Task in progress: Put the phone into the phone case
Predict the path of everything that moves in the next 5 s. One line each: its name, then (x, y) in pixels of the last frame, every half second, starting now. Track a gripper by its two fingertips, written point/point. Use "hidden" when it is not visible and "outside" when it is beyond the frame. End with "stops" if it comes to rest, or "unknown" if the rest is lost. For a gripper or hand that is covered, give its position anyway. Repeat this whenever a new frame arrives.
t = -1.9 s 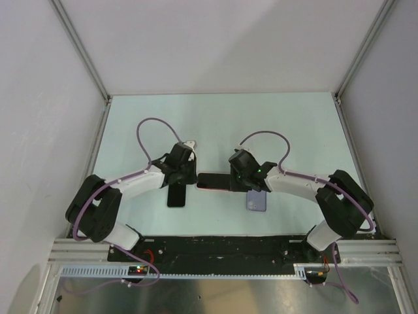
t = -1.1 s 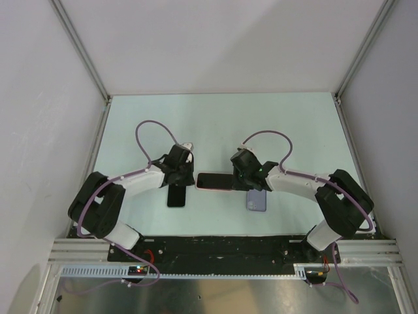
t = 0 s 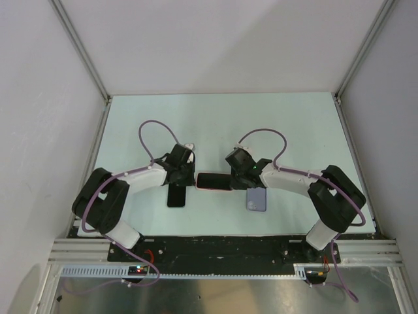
robot's left gripper: (195, 184)/(195, 184) (196, 184)/(196, 184) (196, 183)/(196, 183) (196, 183)/(196, 183) (196, 182)/(196, 182) (196, 182)/(196, 182) (196, 181)/(196, 181) (197, 179)/(197, 179) (199, 175)/(200, 175) (210, 180)/(210, 180) (218, 181)/(218, 181)

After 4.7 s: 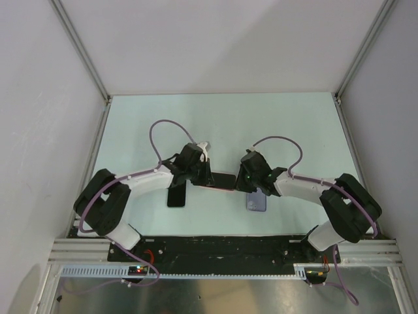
robot's left gripper: (214, 183)/(214, 183) (220, 182)/(220, 182) (221, 185)/(221, 185) (221, 185)/(221, 185) (215, 188)/(216, 188) (214, 196)/(214, 196) (208, 188)/(208, 188) (208, 180)/(208, 180) (207, 194)/(211, 194) (208, 196)/(210, 197) (209, 197)/(211, 197)
robot's right gripper: (234, 188)/(235, 188) (234, 188)/(234, 188) (234, 189)/(234, 189) (234, 189)/(234, 189) (232, 165)/(234, 166) (231, 169)/(232, 169) (234, 183)/(235, 183) (233, 194)/(235, 194) (229, 199)/(232, 199) stops

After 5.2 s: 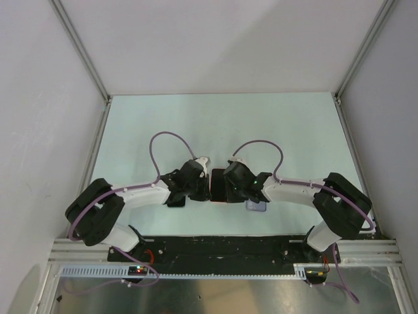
phone in pink case: (219, 185) (219, 185) (219, 185) (219, 185) (219, 185) (219, 185) (230, 165) (233, 153) stops
robot's left gripper: (209, 197)/(211, 197) (210, 198)/(211, 198) (209, 196)/(211, 197) (202, 174)/(210, 174) (186, 167)/(195, 165) (185, 169)/(194, 167) (185, 169)/(194, 168) (184, 171)/(193, 170) (170, 178)/(189, 173) (166, 187)/(186, 183) (167, 186)/(186, 184)
robot's right gripper: (226, 200)/(229, 199) (227, 199)/(229, 199) (227, 198)/(229, 198) (219, 182)/(235, 184) (211, 181)/(232, 182) (214, 181)/(230, 182) (222, 167)/(238, 167) (226, 151)/(242, 150) (226, 149)/(245, 147) (232, 137)/(252, 138) (245, 158)/(267, 161)

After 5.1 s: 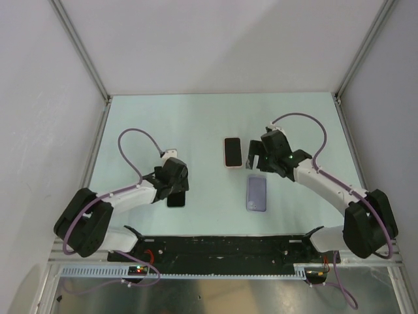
lavender phone case: (257, 193) (257, 193) (256, 192) (252, 192) (246, 195) (246, 196) (247, 196) (247, 195) (247, 195) (240, 194) (231, 192)
robot's left gripper: (169, 185)/(185, 184) (171, 185)/(184, 182) (173, 186)/(183, 184) (167, 180)/(183, 175) (182, 185)/(198, 183) (220, 204)/(235, 197) (236, 208)/(244, 204) (232, 209)/(239, 206) (235, 208)/(238, 208) (215, 198)/(215, 198) (212, 190)/(212, 190)
robot's right gripper: (248, 164)/(268, 167) (251, 189)/(270, 191) (244, 195)/(255, 194) (242, 193)/(242, 193) (227, 179)/(243, 190) (267, 162)/(283, 176) (277, 165)/(294, 179) (280, 168)/(296, 181) (280, 168)/(296, 181) (278, 168)/(295, 180) (263, 168)/(281, 176)

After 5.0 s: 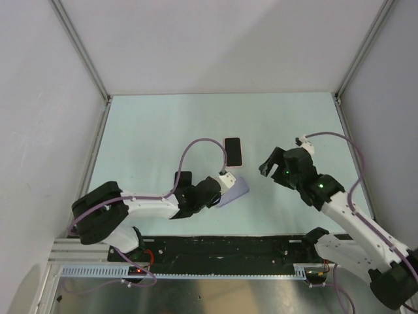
bare black phone: (183, 188) (183, 188) (183, 188) (183, 188) (183, 188) (183, 188) (183, 188) (187, 190) (201, 203) (217, 212) (228, 210)
lavender phone case: (231, 192) (236, 191) (235, 191) (233, 188) (229, 182) stops
robot's left gripper: (213, 190)/(213, 190) (218, 174)/(226, 191) (190, 157)/(212, 160) (163, 168)/(181, 157) (163, 179)/(181, 169) (167, 181)/(188, 179) (172, 184)/(192, 184) (178, 185)/(194, 186) (195, 197)/(209, 203) (215, 213)/(225, 224) (227, 203)/(234, 218)
robot's right gripper: (261, 168)/(279, 176) (247, 180)/(264, 183) (245, 188)/(256, 189) (252, 190)/(252, 190) (245, 188)/(247, 189) (232, 178)/(246, 189) (238, 173)/(254, 182) (237, 176)/(254, 182) (241, 178)/(258, 182) (246, 181)/(263, 185) (263, 179)/(279, 187)

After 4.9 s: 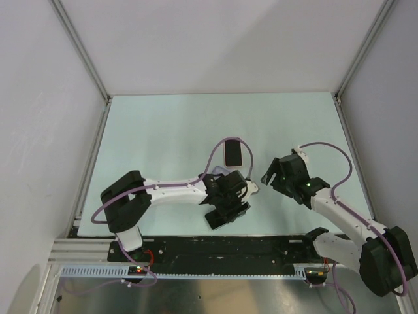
bare black phone: (227, 215) (229, 195) (228, 185) (228, 183) (228, 183) (228, 183) (229, 183) (230, 182) (231, 181) (233, 178) (233, 177)
robot's left gripper: (225, 207)/(233, 220) (228, 187)/(234, 201) (227, 172)/(233, 186) (226, 166)/(236, 182) (206, 172)/(215, 174) (203, 186)/(214, 183) (211, 189)/(219, 186) (214, 187)/(218, 185) (215, 184)/(219, 183) (216, 172)/(219, 172) (219, 167)/(220, 167)
robot's right gripper: (263, 179)/(278, 187) (262, 180)/(278, 188) (259, 180)/(275, 187) (257, 177)/(272, 184) (244, 175)/(258, 179) (237, 171)/(249, 172) (236, 173)/(245, 174) (237, 174)/(244, 174) (240, 173)/(247, 174) (244, 177)/(251, 178) (242, 178)/(249, 180)

